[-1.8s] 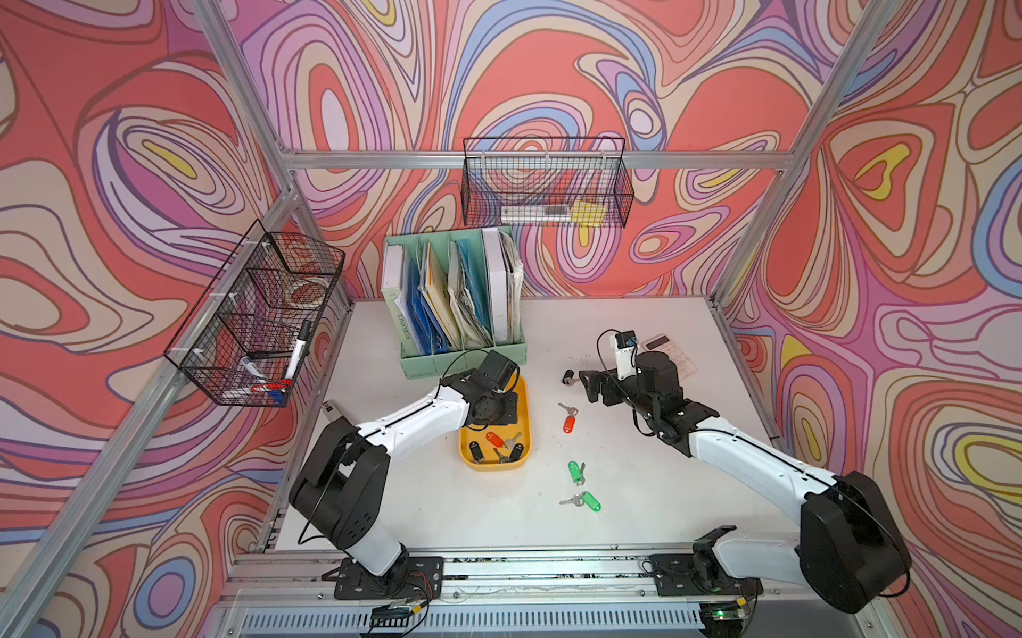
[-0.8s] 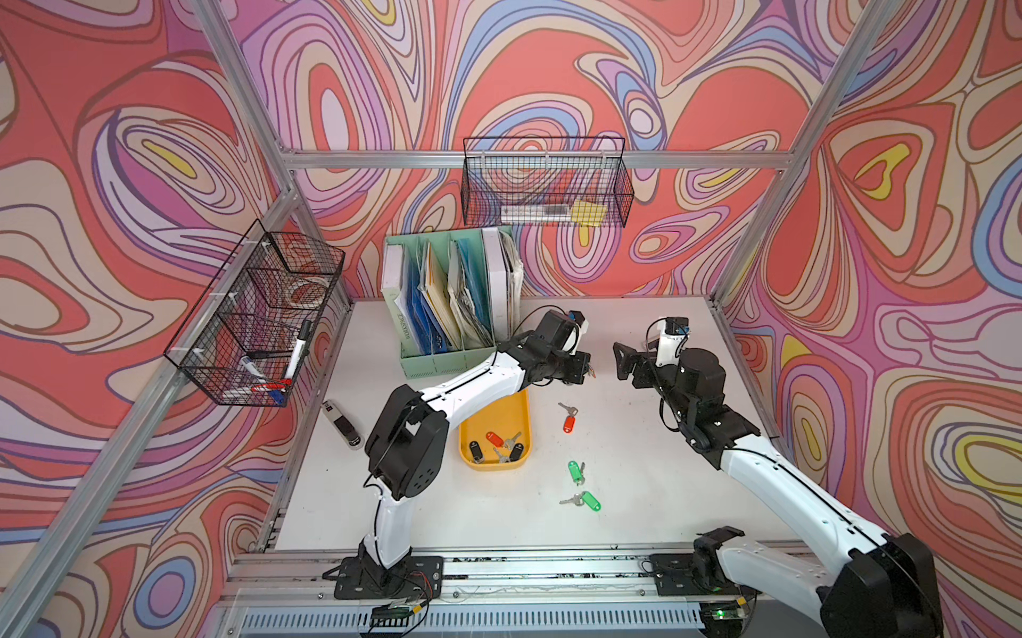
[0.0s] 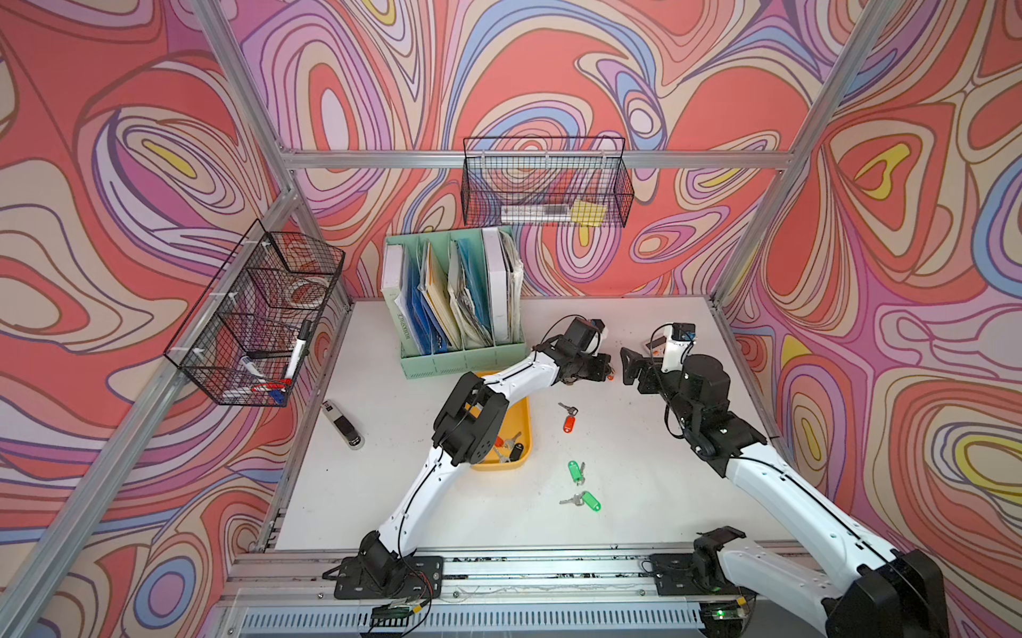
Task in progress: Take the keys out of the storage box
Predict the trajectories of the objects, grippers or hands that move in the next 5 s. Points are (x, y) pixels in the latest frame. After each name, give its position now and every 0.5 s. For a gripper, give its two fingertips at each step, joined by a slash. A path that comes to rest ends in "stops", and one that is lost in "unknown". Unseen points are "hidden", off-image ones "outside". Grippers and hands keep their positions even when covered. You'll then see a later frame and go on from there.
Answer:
robot's left gripper: (610, 372)/(612, 372) (604, 372)/(616, 374) (574, 346)/(598, 351) (514, 357)/(545, 361) (486, 411)/(514, 412) (481, 437)/(506, 438) (484, 446)/(502, 447) (489, 436)/(502, 437) (494, 419)/(509, 419) (509, 416)/(523, 418) (504, 424)/(516, 427)

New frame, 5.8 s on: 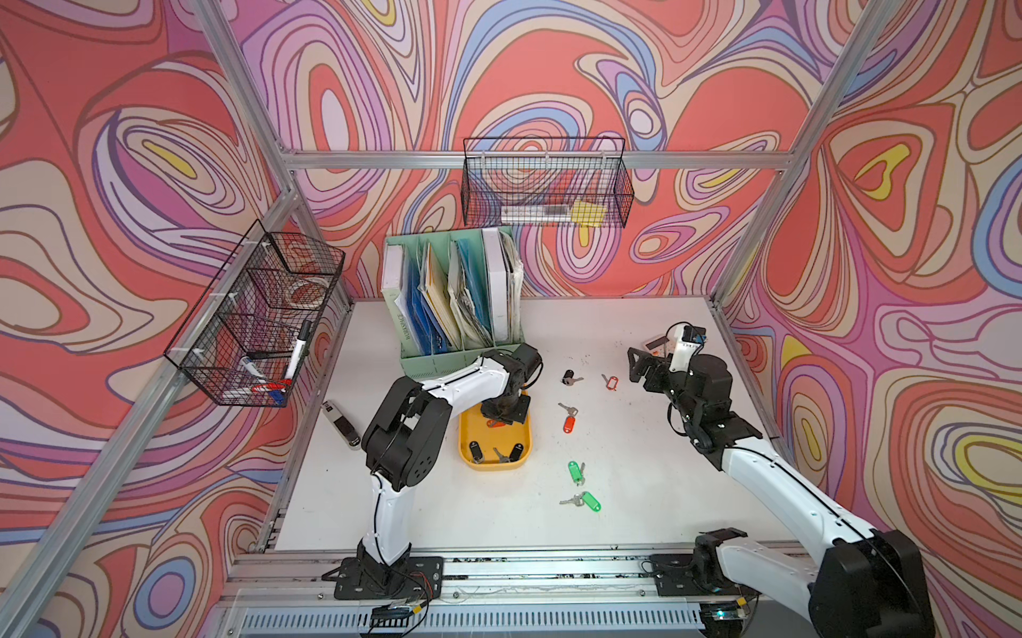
key with red tag: (497, 423) hidden hidden hidden (609, 410) stops
robot's left gripper: (506, 420)/(508, 421) (496, 412)/(498, 412) (504, 391)/(506, 391) (568, 381)/(570, 382) (611, 405)/(613, 406) (617, 406)/(622, 407) (602, 392)/(622, 400) (554, 366)/(587, 379) (479, 373)/(516, 378) (448, 412)/(480, 408) (461, 430)/(474, 427)
robot's right gripper: (632, 351)/(668, 356) (635, 348)/(671, 354) (639, 346)/(676, 353) (649, 345)/(687, 353) (655, 345)/(694, 355) (653, 346)/(691, 355) (652, 346)/(690, 354) (644, 341)/(679, 344) (629, 350)/(660, 345) (621, 361)/(649, 354) (620, 362)/(649, 355)

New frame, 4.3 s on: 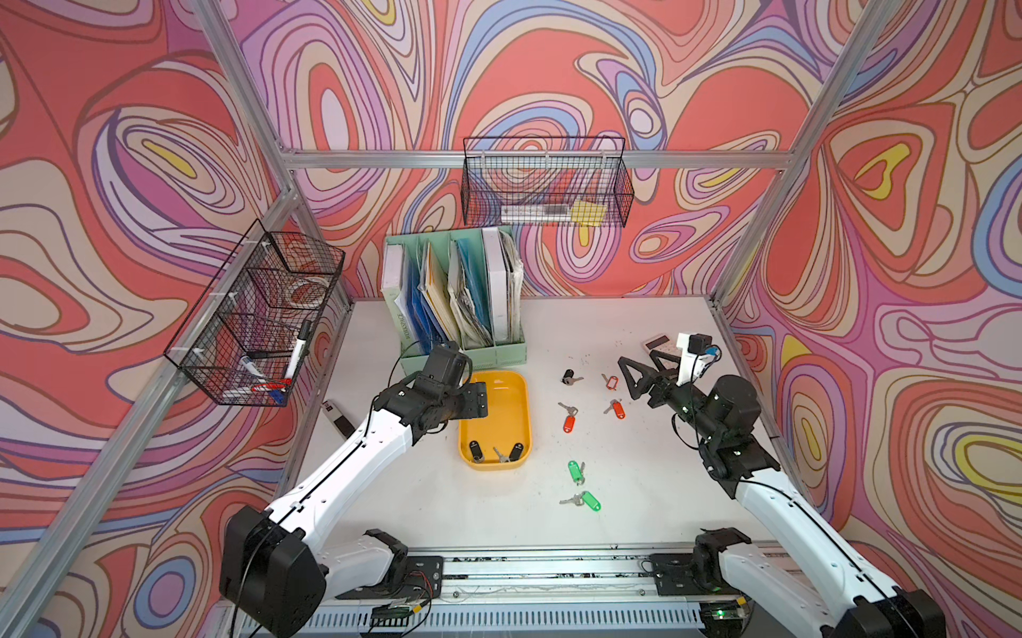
key with black tag: (476, 451) (476, 451) (476, 448) (476, 452) (475, 439) (492, 403) (489, 396) (489, 396) hidden hidden hidden
key with black tag: (511, 453) (511, 453) (512, 450) (514, 456) (511, 450) (509, 406) (506, 396) (506, 396) hidden hidden (516, 402)
robot's left gripper: (452, 401)/(486, 398) (456, 428)/(476, 424) (466, 429)/(469, 429) (465, 435)/(469, 434) (458, 438)/(462, 438) (463, 437)/(466, 437) (448, 436)/(464, 434) (445, 442)/(464, 435) (428, 442)/(455, 428) (415, 445)/(445, 427) (412, 448)/(443, 431)
robot's right gripper: (622, 360)/(650, 353) (620, 361)/(649, 354) (618, 365)/(647, 358) (615, 368)/(645, 359) (615, 360)/(644, 354) (605, 350)/(626, 348) (549, 353)/(566, 351) (505, 382)/(516, 377) (493, 395)/(504, 387) (491, 399)/(500, 390) (491, 400)/(498, 393)

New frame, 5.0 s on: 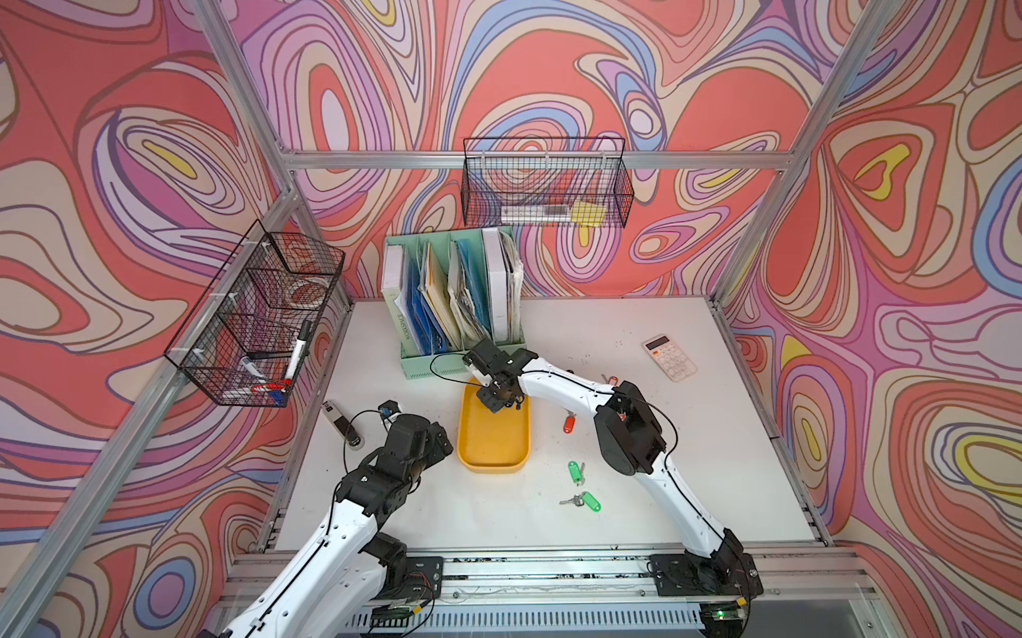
key with black tag: hidden hidden hidden hidden (600, 432) (613, 446) (627, 452) (634, 455) (634, 455) hidden hidden
robot's left gripper: (412, 448)/(443, 431) (412, 448)/(443, 430) (404, 438)/(440, 419) (398, 418)/(436, 398) (398, 409)/(436, 389) (397, 409)/(435, 389) (400, 408)/(440, 390) (428, 412)/(464, 398) (444, 438)/(474, 423) (450, 453)/(479, 434) (439, 464)/(471, 441)
robot's right gripper: (490, 400)/(498, 393) (492, 393)/(493, 392) (493, 392)/(494, 391) (526, 390)/(527, 389) (607, 428)/(609, 428) (622, 444)/(623, 445) (623, 441)/(633, 442) (565, 392)/(576, 389) (513, 389)/(523, 384) stops

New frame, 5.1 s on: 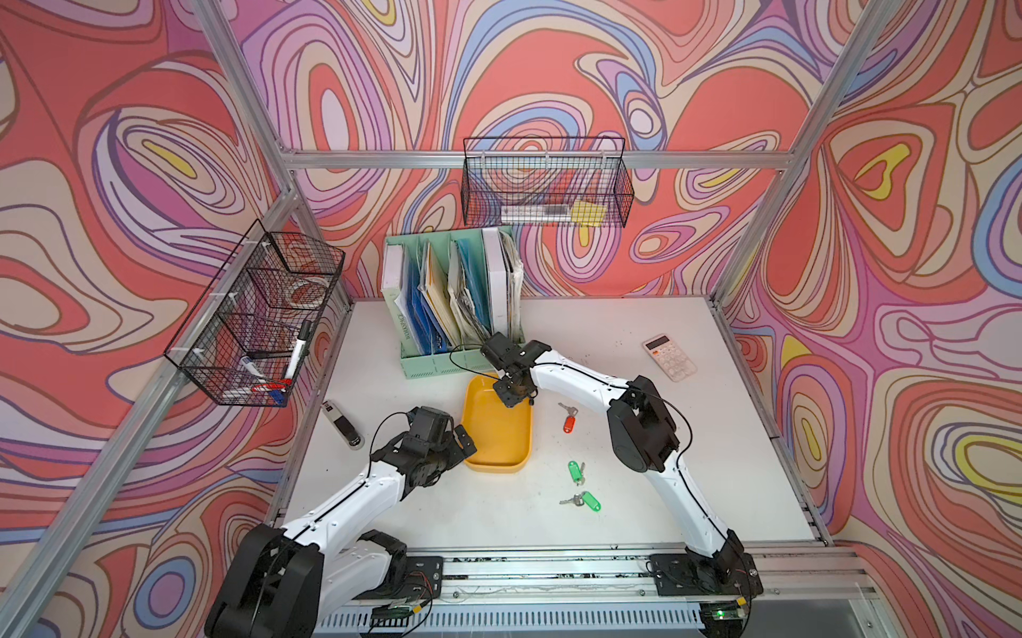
robot's left gripper: (439, 465)/(471, 442) (437, 467)/(469, 444) (434, 465)/(467, 442) (432, 450)/(466, 428) (419, 431)/(452, 409) (418, 412)/(453, 392) (418, 415)/(452, 393) (415, 412)/(449, 390) (410, 405)/(445, 384) (393, 385)/(432, 364) (360, 371)/(406, 352)
robot's right gripper: (511, 395)/(517, 390) (515, 395)/(518, 393) (512, 397)/(513, 396) (516, 380)/(517, 379) (588, 415)/(590, 414) (641, 468)/(643, 468) (643, 497)/(644, 497) (643, 492)/(645, 492) (642, 475)/(657, 475) (617, 376)/(644, 374) (629, 348)/(671, 351)

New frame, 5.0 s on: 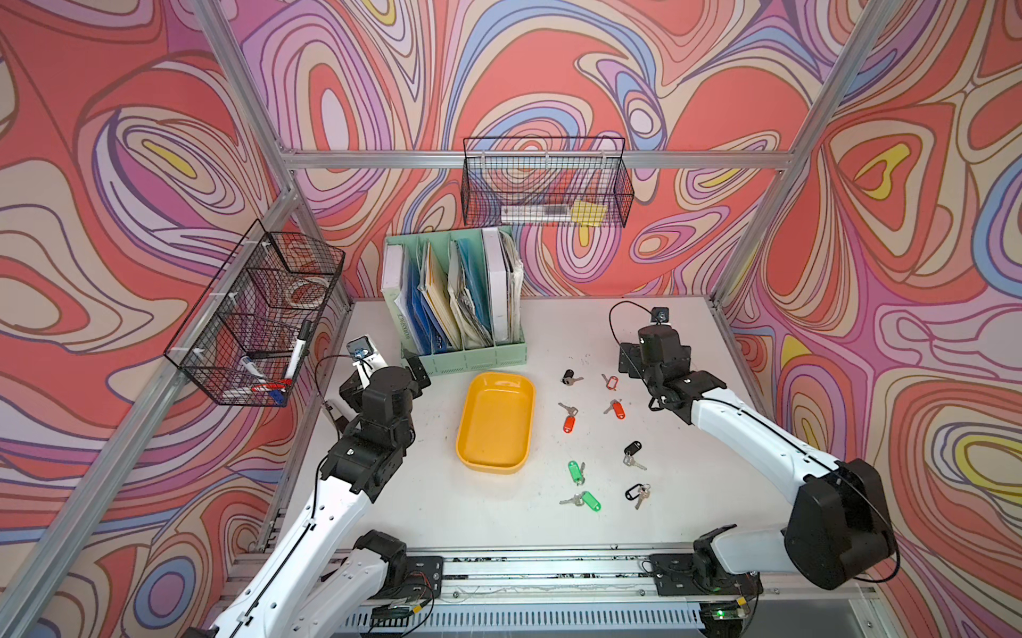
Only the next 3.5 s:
robot's left gripper: (360, 371)/(406, 352) (358, 385)/(405, 368) (360, 396)/(406, 379) (364, 401)/(408, 386) (369, 399)/(413, 387) (386, 395)/(427, 389) (386, 396)/(426, 393) (385, 386)/(424, 382)
robot's right gripper: (629, 348)/(671, 351) (648, 359)/(688, 367) (641, 357)/(682, 361) (641, 363)/(681, 366) (645, 372)/(685, 374) (649, 364)/(687, 369) stops

